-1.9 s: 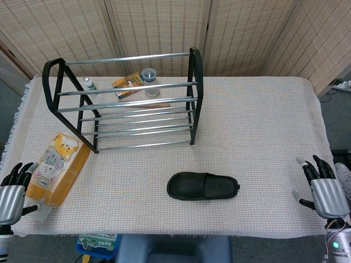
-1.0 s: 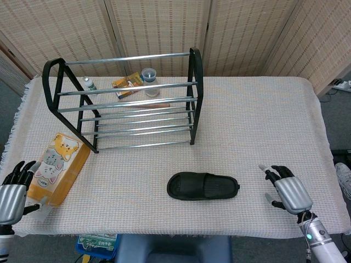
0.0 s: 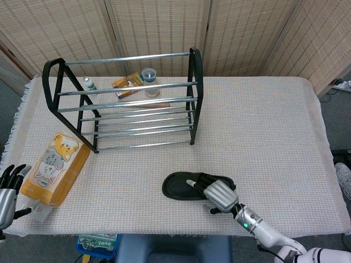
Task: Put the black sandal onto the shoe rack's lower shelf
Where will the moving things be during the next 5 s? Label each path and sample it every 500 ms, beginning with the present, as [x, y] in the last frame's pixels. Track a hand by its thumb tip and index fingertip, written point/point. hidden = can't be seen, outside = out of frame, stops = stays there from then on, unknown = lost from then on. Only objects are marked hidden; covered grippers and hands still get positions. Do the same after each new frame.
black sandal: [199, 186] [168, 180] [158, 177] [156, 176] [154, 176] [145, 179] [141, 181] stops
left robot hand: [39, 201]/[31, 166] [35, 203]/[26, 167] [39, 200]/[31, 165] [41, 200]/[34, 166] [41, 201]/[34, 166] [40, 201]/[32, 165] [50, 198]/[49, 164] [76, 202]/[89, 177] [110, 202]/[129, 193] [131, 202]/[147, 197] [142, 204]/[156, 200]
right robot hand: [203, 205]/[186, 181] [175, 200]/[158, 176] [176, 194]/[160, 169] [194, 185]/[179, 165] [194, 192]/[183, 176] [176, 207]/[159, 193] [180, 204]/[161, 186] [211, 192]/[194, 169] [242, 186]/[228, 159] [248, 186]/[237, 157] [254, 185]/[245, 155]

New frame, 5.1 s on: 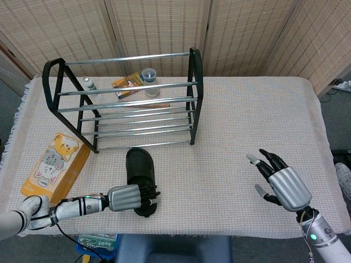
black sandal: [141, 181] [141, 181] [143, 181] [145, 182] [147, 179] [146, 166] [143, 145] [139, 129] [134, 123] [137, 125] [138, 125]
left robot hand: [144, 204]/[157, 201] [147, 205]/[159, 202] [148, 205]/[161, 201] [149, 206]/[163, 202] [150, 204]/[164, 199] [152, 190]/[165, 184] [153, 168]/[165, 162] [151, 152]/[162, 147] [147, 147]/[158, 142] [146, 147]/[157, 141] [142, 149]/[154, 142]
right robot hand: [256, 185]/[247, 155] [259, 184]/[252, 153] [263, 183]/[256, 152] [264, 182]/[258, 150] [265, 183]/[259, 151] [267, 183]/[262, 151] [269, 182]/[265, 150] [272, 181]/[268, 149] [273, 181]/[270, 149] [273, 181]/[270, 149] [275, 180]/[272, 149]

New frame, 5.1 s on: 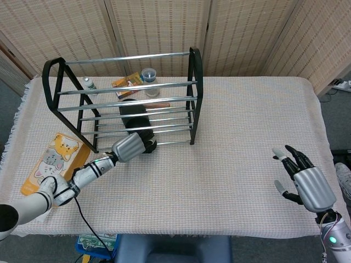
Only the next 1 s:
left robot hand: [141, 150]/[154, 142] [113, 159]/[127, 143] [73, 172]/[81, 143]
right robot hand: [275, 180]/[273, 148] [281, 180]/[280, 147] [286, 180]/[285, 147]

